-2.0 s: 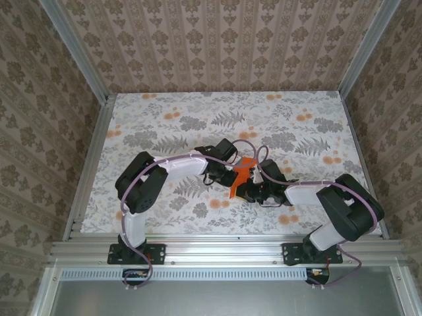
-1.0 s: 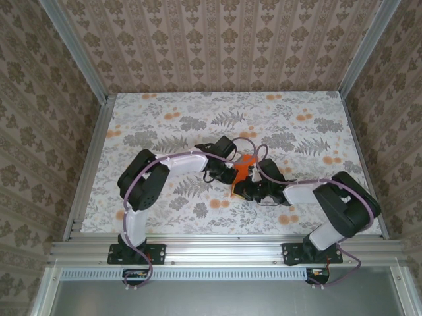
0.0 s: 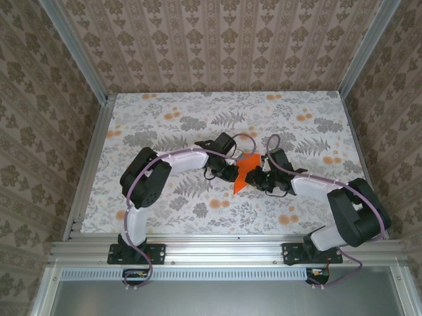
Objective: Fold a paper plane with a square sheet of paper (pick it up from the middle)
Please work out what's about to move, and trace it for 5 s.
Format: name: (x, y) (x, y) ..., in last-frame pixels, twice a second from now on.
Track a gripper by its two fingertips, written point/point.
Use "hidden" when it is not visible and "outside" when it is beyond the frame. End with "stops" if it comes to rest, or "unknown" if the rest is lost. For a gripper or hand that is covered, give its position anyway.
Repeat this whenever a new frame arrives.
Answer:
orange folded paper: (246, 171) (247, 171) (246, 173) (248, 175) (251, 177) (254, 179) (255, 178) (254, 176) stops
robot's left gripper: (233, 178)/(234, 179) (235, 177)/(235, 177) (236, 178)/(236, 178) (237, 178)/(237, 178) (245, 182)/(245, 182) (245, 186)/(245, 186) (244, 184)/(244, 185) (243, 183)/(243, 183) (237, 176)/(245, 179) (245, 166)/(252, 169) (244, 177)/(248, 178)
robot's right gripper: (245, 181)/(247, 182) (245, 157)/(248, 159) (240, 165)/(243, 166) (241, 167)/(244, 168) (253, 158)/(259, 160) (261, 183)/(263, 184) (254, 193)/(255, 194) (247, 195)/(248, 196) (246, 195)/(248, 196) (246, 194)/(247, 195) (245, 192)/(246, 192)

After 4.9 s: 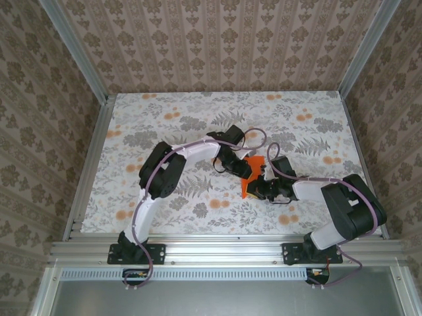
robot's left gripper: (244, 177)/(248, 178) (244, 177)/(247, 179) (244, 177)/(246, 177) (245, 177)/(245, 177) (245, 177)/(245, 177) (245, 177)/(245, 177) (236, 164)/(240, 165) (252, 180)/(252, 180) (253, 186)/(254, 186) (249, 192)/(249, 192) (246, 195)/(247, 195)
robot's right gripper: (245, 191)/(246, 192) (243, 193)/(244, 194) (244, 191)/(245, 192) (241, 192)/(242, 193) (240, 195)/(241, 195) (240, 198)/(242, 198) (257, 181)/(259, 183) (250, 175)/(251, 176) stops

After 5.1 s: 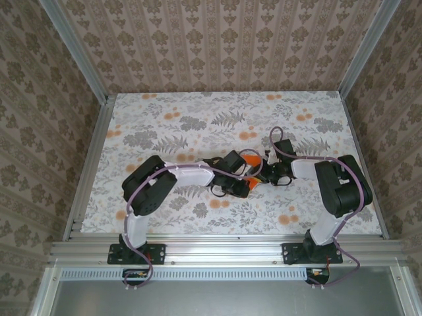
orange folded paper: (251, 173) (250, 172) (251, 172) (251, 173) (251, 173) (250, 174) (242, 180) stops
robot's left gripper: (246, 195)/(246, 195) (240, 200)/(240, 200) (245, 175)/(245, 175) (245, 179)/(246, 179) (242, 182)/(242, 182) (241, 183)/(241, 183) (230, 182)/(235, 183) (223, 198)/(230, 202) (221, 200)/(228, 204) (224, 197)/(229, 200) (223, 196)/(229, 200)
robot's right gripper: (251, 176)/(252, 177) (251, 176)/(252, 177) (252, 165)/(254, 167) (258, 169)/(264, 173) (254, 173)/(260, 177) (252, 176)/(254, 178) (246, 183)/(246, 184) (236, 190)/(237, 190) stops

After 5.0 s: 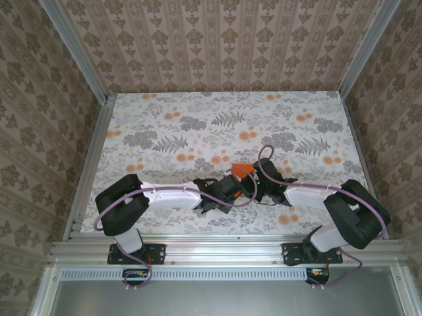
robot's left gripper: (223, 196)/(229, 200) (222, 197)/(228, 201) (225, 198)/(225, 198) (224, 197)/(224, 197) (227, 195)/(227, 196) (229, 194)/(229, 194) (227, 194)/(229, 195) (225, 195)/(229, 196) (220, 192)/(228, 194) stops
robot's right gripper: (236, 188)/(237, 189) (236, 188)/(237, 189) (235, 186)/(238, 190) (247, 175)/(254, 181) (240, 180)/(244, 182) (235, 181)/(237, 182) (233, 179)/(236, 181) (232, 177)/(235, 178) stops

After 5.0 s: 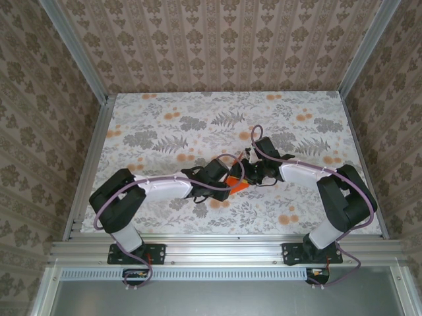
robot's left gripper: (220, 190)/(226, 192) (223, 191)/(224, 191) (227, 192)/(227, 192) stops

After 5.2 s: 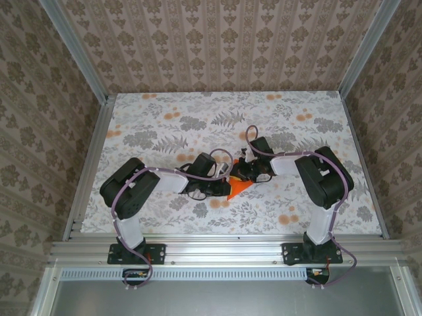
robot's left gripper: (230, 193)/(231, 193) (223, 189)/(230, 189) (232, 185)/(233, 185) (234, 187)/(235, 187) (231, 193)/(232, 193) (227, 201)/(228, 201) (231, 188)/(232, 188) (233, 193)/(234, 193) stops
robot's right gripper: (229, 175)/(231, 176) (229, 175)/(230, 175) (229, 175)/(230, 176) (229, 175)/(230, 175) (229, 175)/(230, 176) (229, 175)/(230, 176) (229, 175)/(231, 176) (229, 175)/(231, 176) (236, 167)/(238, 169) (232, 177)/(234, 178) (233, 174)/(234, 175)

